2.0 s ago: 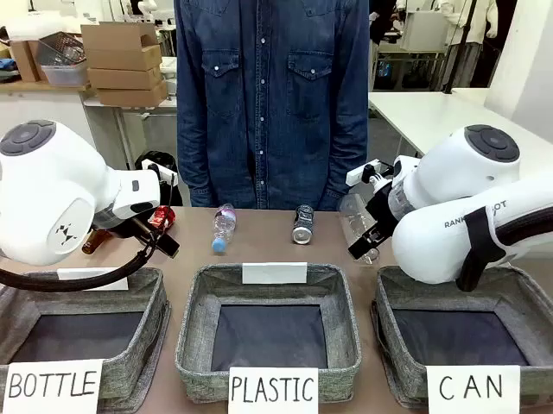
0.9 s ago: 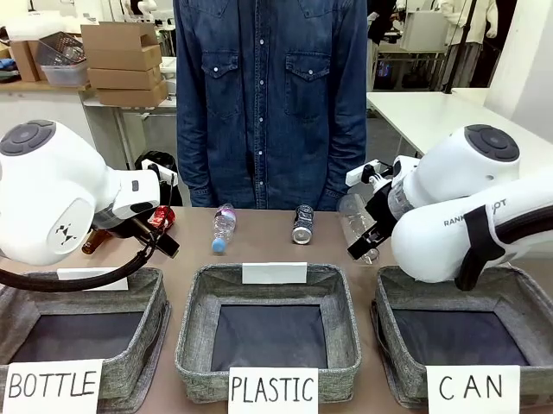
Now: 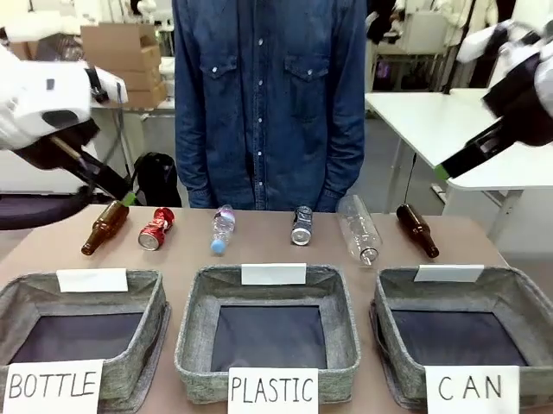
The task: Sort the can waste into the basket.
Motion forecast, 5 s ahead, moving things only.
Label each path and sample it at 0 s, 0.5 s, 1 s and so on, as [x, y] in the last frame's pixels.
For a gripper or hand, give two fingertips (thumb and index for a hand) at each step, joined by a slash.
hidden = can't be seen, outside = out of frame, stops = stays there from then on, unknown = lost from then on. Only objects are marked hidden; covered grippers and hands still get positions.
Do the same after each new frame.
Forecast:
brown glass bottle: [418, 229] [418, 229] [418, 229] [418, 229] [418, 229] [415, 223] [377, 167] [272, 40] [270, 47] [236, 56] [162, 163]
hand on the left: outside outside outside outside outside outside outside outside [270, 72]/[272, 91] [251, 73]/[243, 94] [183, 165]/[159, 189]
hand on the right: outside outside outside outside [407, 203]/[436, 210] [397, 222]/[425, 225] [369, 165]/[387, 171] [286, 47]/[271, 57] [285, 47]/[271, 59] [279, 110]/[268, 126] [290, 173]/[288, 187]
robot's left gripper: [128, 197]/[93, 173] [96, 174]/[82, 180] [68, 114]/[78, 162] [70, 116]/[79, 165] [67, 115]/[75, 164] [108, 141]/[86, 175] [174, 185]/[140, 202] [176, 182]/[142, 199] [129, 174]/[99, 194] outside outside
robot's right gripper: [478, 149]/[440, 173] [451, 193]/[433, 189] [484, 210]/[499, 165] [484, 215]/[496, 167] [488, 214]/[501, 166] stops

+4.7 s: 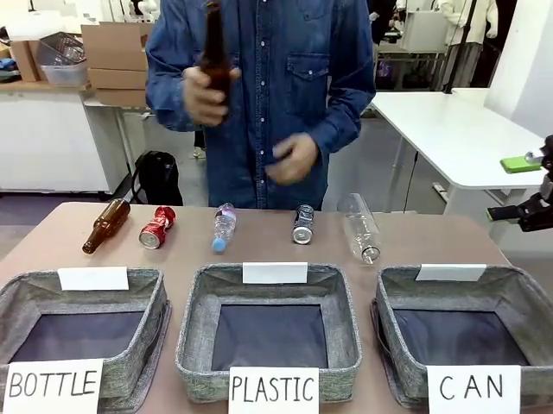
brown glass bottle: [214, 60] [127, 231] [70, 332] [58, 333] [54, 336] stops
crushed red can: [157, 228] [157, 228] [157, 228] [157, 228] [157, 228] [157, 228] [157, 228] [157, 228] [158, 228] [140, 226] [96, 221]
small plastic bottle with blue cap: [224, 228] [224, 228] [224, 228] [224, 228] [224, 228] [224, 228] [224, 228] [224, 228] [233, 210] [252, 159] [261, 98]
hand on the left: [239, 73]/[223, 96] [147, 225]/[117, 251] [98, 284]/[60, 303] [175, 218]/[155, 223] [220, 205]/[213, 213] [217, 211]/[211, 223] [226, 197]/[221, 207] [237, 201]/[231, 209] [246, 207]/[233, 217] [258, 151]/[245, 163] [254, 94]/[255, 97]
hand on the right: [275, 152]/[267, 170] [300, 187]/[302, 198] [316, 209]/[323, 216] [327, 212]/[335, 220] [326, 212]/[333, 221] [320, 210]/[327, 218] [318, 210]/[326, 219] [320, 212]/[327, 221] [325, 213]/[332, 222] [326, 213]/[333, 223] outside
robot's left gripper: outside outside outside outside [102, 153]/[81, 183] [153, 183]/[120, 194] [170, 216]/[138, 220] [174, 233]/[153, 233] [170, 230]/[157, 230] [166, 229]/[152, 229] [120, 187]/[106, 191]

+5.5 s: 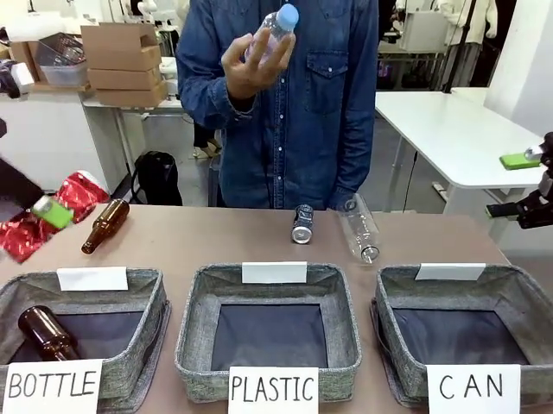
brown glass bottle: [106, 225] [106, 225] [106, 225] [106, 225] [106, 225] [106, 225] [106, 225] [106, 225] [106, 225] [126, 221] [150, 216]
crushed red can: [52, 216] [56, 229] hidden hidden hidden [399, 198] [414, 226] [438, 274] [462, 322] [468, 336] [471, 341]
small plastic bottle with blue cap: [270, 38] [271, 244] [261, 328] [259, 337] stops
hand on the left: [250, 37]/[266, 30] [278, 212]/[286, 238] [271, 286]/[287, 326] [274, 296]/[289, 337] outside outside outside outside [225, 190]/[224, 201] [207, 198]/[201, 207] [185, 208]/[172, 214]
hand on the right: outside [332, 211]/[338, 220] [333, 210]/[340, 219] [331, 210]/[338, 219] [324, 210]/[331, 219] [317, 211]/[324, 220] outside outside outside outside outside
robot's left gripper: [67, 218]/[64, 219] [71, 233]/[70, 230] [35, 232]/[44, 222] outside [107, 245]/[115, 230] [350, 217]/[346, 203] [486, 262]/[476, 249] [490, 281]/[481, 266] [488, 282]/[473, 258] [477, 268]/[457, 239] [378, 206]/[360, 193]
robot's right gripper: [488, 212]/[501, 164] [488, 212]/[501, 164] [488, 212]/[501, 164] [488, 212]/[501, 164] [488, 212]/[501, 164] [551, 235]/outside outside outside outside outside outside

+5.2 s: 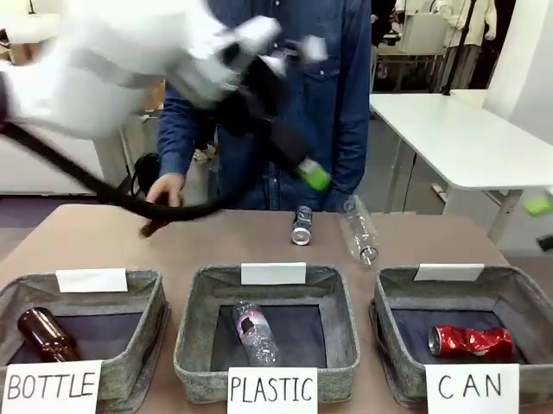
brown glass bottle: [160, 214] [220, 107] [257, 41] [191, 158] [102, 314] [99, 323] [92, 326] stops
hand on the left: [176, 212]/[161, 217] [218, 108]/[221, 104] [243, 41]/[261, 40] [192, 143]/[203, 178] [123, 300]/[96, 319] [146, 276]/[132, 295] [233, 181]/[231, 190] [225, 197]/[222, 207] [218, 212]/[213, 224] [227, 212]/[220, 224] [230, 212]/[223, 224]
hand on the right: outside outside outside outside [330, 209]/[337, 219] [330, 210]/[337, 219] [326, 213]/[333, 222] [321, 212]/[329, 222] [317, 211]/[325, 221] [320, 182]/[317, 192] [330, 207]/[350, 214]
robot's left gripper: [304, 181]/[290, 175] [137, 170]/[140, 191] [62, 157]/[74, 200] [78, 159]/[87, 201] outside outside outside [52, 183]/[67, 223] [11, 174]/[32, 215] stops
robot's right gripper: [530, 243]/[515, 207] [455, 209]/[439, 166] [453, 159]/[451, 100] [447, 165]/[443, 107] [447, 165]/[443, 107] [447, 165]/[443, 107] [447, 165]/[443, 107] [447, 165]/[443, 107] [447, 165]/[443, 107] [424, 169]/[392, 134] [432, 166]/[396, 137]

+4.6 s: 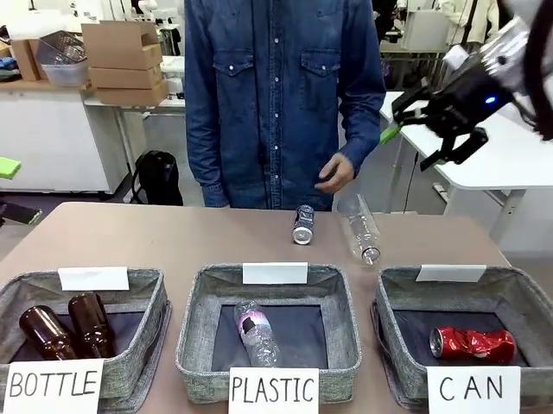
large clear plastic bottle: [359, 229] [361, 229] [348, 183] [293, 50] [282, 72] [281, 249] [284, 323] stops
hand on the right: [321, 176]/[315, 186] [332, 215]/[359, 222] [336, 178]/[361, 189] [319, 47]/[289, 67] [298, 62]/[275, 77] [277, 230]/[286, 253] [271, 264]/[296, 289] [286, 233]/[306, 253] [306, 218]/[318, 230] [318, 209]/[325, 216] [317, 209]/[324, 217]
robot's right gripper: [419, 168]/[383, 139] [456, 168]/[421, 136] [537, 186]/[502, 146] [463, 190]/[424, 163] [428, 177]/[391, 154] [473, 205]/[434, 177] [469, 195]/[431, 169] [524, 225]/[487, 199] [431, 191]/[395, 173] [355, 169]/[319, 160] [333, 199]/[298, 194]

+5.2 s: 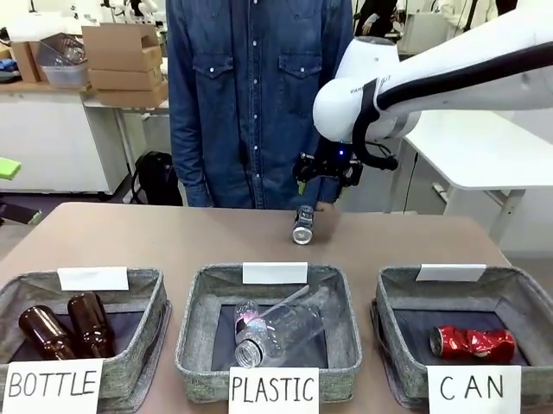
black Pepsi can: [303, 224] [303, 224] [303, 224] [302, 225] [302, 225] [332, 208] [392, 217] [449, 265] [447, 298] [419, 325] [420, 329]
hand on the right: [317, 210]/[324, 217] outside outside outside outside outside [325, 211]/[332, 221] [326, 211]/[333, 221] [327, 212]/[334, 222] outside outside
robot's right gripper: [334, 198]/[299, 194] [314, 230]/[281, 229] [315, 236]/[285, 236] [310, 238]/[289, 238] [307, 238]/[292, 238] [324, 219]/[308, 219] [403, 223]/[385, 226] [474, 297]/[454, 300] [492, 295]/[448, 301] [492, 297]/[447, 302] [467, 278]/[423, 267]

